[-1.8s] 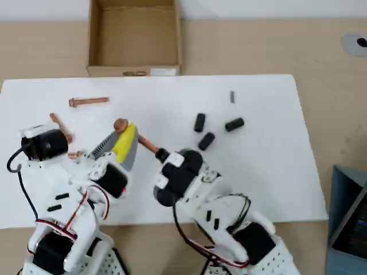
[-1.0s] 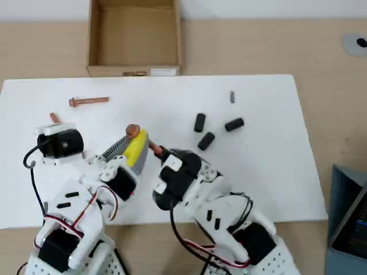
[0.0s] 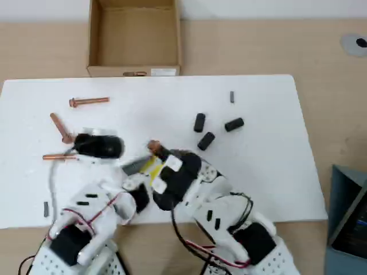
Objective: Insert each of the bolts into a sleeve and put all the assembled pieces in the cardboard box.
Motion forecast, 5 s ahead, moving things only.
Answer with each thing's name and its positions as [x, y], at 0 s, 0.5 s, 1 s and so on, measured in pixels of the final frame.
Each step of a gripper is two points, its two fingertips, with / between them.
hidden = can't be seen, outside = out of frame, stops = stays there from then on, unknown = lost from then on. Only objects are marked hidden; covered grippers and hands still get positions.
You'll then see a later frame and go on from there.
copper bolt: [168, 159] [167, 160] [174, 156] [191, 137] hidden hidden hidden hidden hidden hidden hidden
black sleeve: [164, 155] [164, 155] [169, 151] [188, 131] hidden hidden hidden hidden hidden hidden hidden
left gripper: [153, 155]/[167, 157] [136, 143]/[160, 143] [99, 133]/[102, 132] [86, 159]/[90, 159] [84, 165]/[88, 164] stops
right gripper: [162, 160]/[169, 151] [162, 160]/[169, 151] [165, 156]/[174, 148] [183, 136]/[194, 131] [172, 89]/[183, 84] [151, 52]/[160, 46] [142, 48]/[149, 42] [141, 53]/[151, 42] [146, 54]/[158, 40] [155, 54]/[166, 42] [165, 50]/[177, 40]

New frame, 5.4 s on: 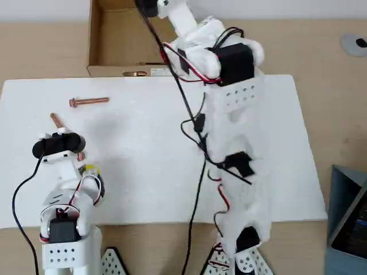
black sleeve: [200, 123] [200, 123] [200, 123] [200, 123] [199, 119] [198, 112] [197, 106] hidden hidden hidden hidden
left gripper: [84, 165]/[88, 164] [84, 165]/[88, 164] [84, 165]/[88, 164] [84, 165]/[88, 164] [84, 165]/[88, 164] [84, 165]/[88, 164] [84, 165]/[88, 164] [84, 165]/[88, 164] [82, 163]/[86, 163] [76, 156]/[80, 155] [65, 137]/[70, 137]
right gripper: [178, 46]/[190, 37] [193, 82]/[209, 78] [197, 103]/[214, 102] [193, 114]/[209, 116] [192, 115]/[206, 118] [192, 110]/[204, 112] [192, 105]/[202, 107] [203, 86]/[214, 87] [232, 110]/[244, 111] [247, 140]/[259, 141] [249, 143]/[260, 144]

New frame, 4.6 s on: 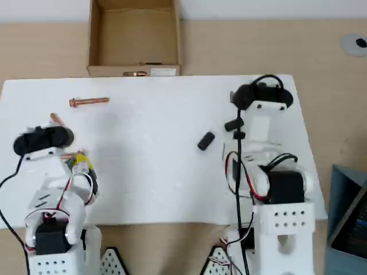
copper bolt: [64, 156] [64, 156] [64, 156] [64, 156] [64, 156] [64, 156] [64, 156] [65, 157] [67, 158] [68, 159] [73, 143]
left gripper: [76, 155]/[80, 154] [63, 134]/[68, 134] [53, 117]/[59, 118] [54, 128]/[63, 136] [53, 143]/[61, 160] [56, 149]/[63, 166] [64, 149]/[70, 161] [68, 150]/[73, 160] [71, 150]/[76, 158] [71, 143]/[77, 149] [73, 133]/[84, 138]
right gripper: [247, 142]/[258, 143] [249, 143]/[260, 144] [251, 143]/[263, 145] [252, 142]/[263, 144] [252, 142]/[263, 144] [252, 142]/[263, 144] [252, 142]/[263, 144] [252, 141]/[264, 143] [253, 140]/[264, 142] [253, 137]/[264, 139] [248, 135]/[259, 135]

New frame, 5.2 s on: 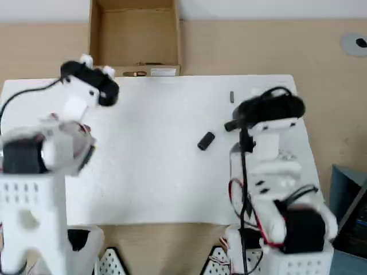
copper bolt: [73, 143] [86, 144] [94, 150] [107, 147] [122, 143] [137, 138] [137, 138] [147, 149] [157, 164] [166, 166] [166, 166]
black sleeve: hidden hidden hidden hidden hidden [163, 152] [158, 157] [158, 158] hidden hidden hidden
left gripper: [77, 134]/[90, 139] [79, 132]/[91, 130] [80, 141]/[94, 137] [92, 140]/[105, 134] [106, 135]/[119, 129] [120, 131]/[134, 124] [120, 131]/[134, 124] [130, 141]/[144, 136] [139, 155]/[154, 152] [149, 156]/[161, 156] [131, 143]/[151, 144]
right gripper: [244, 136]/[256, 135] [240, 139]/[252, 136] [206, 140]/[217, 135] [188, 145]/[199, 139] [174, 152]/[184, 144] [161, 158]/[169, 149] [155, 162]/[163, 153] [155, 163]/[163, 154] [152, 167]/[160, 158] [157, 166]/[165, 156] [157, 166]/[165, 156]

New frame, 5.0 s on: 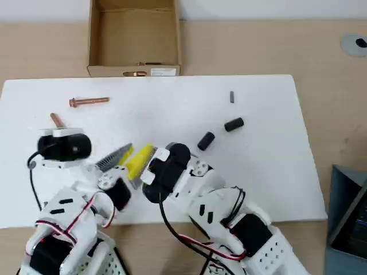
copper bolt: [166, 166] [170, 163] hidden hidden [151, 41] hidden hidden hidden hidden hidden [167, 51]
black sleeve: hidden hidden hidden hidden [150, 37] hidden hidden hidden hidden hidden [166, 48]
left gripper: [131, 143]/[151, 144] [103, 139]/[106, 139] [81, 159]/[85, 159] [79, 168]/[83, 168] [80, 170]/[84, 169] stops
right gripper: [157, 166]/[165, 156] [161, 163]/[169, 154] [181, 148]/[191, 141] [177, 99]/[188, 93] [152, 50]/[161, 45] [142, 41]/[150, 35] [148, 44]/[157, 34] [157, 49]/[167, 33] [164, 48]/[175, 36] [173, 42]/[186, 31] [187, 47]/[200, 37]

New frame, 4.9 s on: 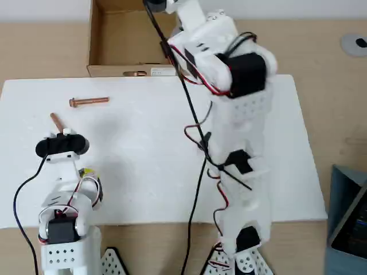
right gripper: [183, 41]/[197, 32] [201, 70]/[215, 61] [217, 106]/[233, 99] [214, 130]/[231, 128] [209, 133]/[226, 137] [204, 134]/[220, 140] [201, 135]/[216, 141] [199, 136]/[212, 141] [198, 136]/[208, 141] [208, 128]/[218, 132] [222, 118]/[233, 121]

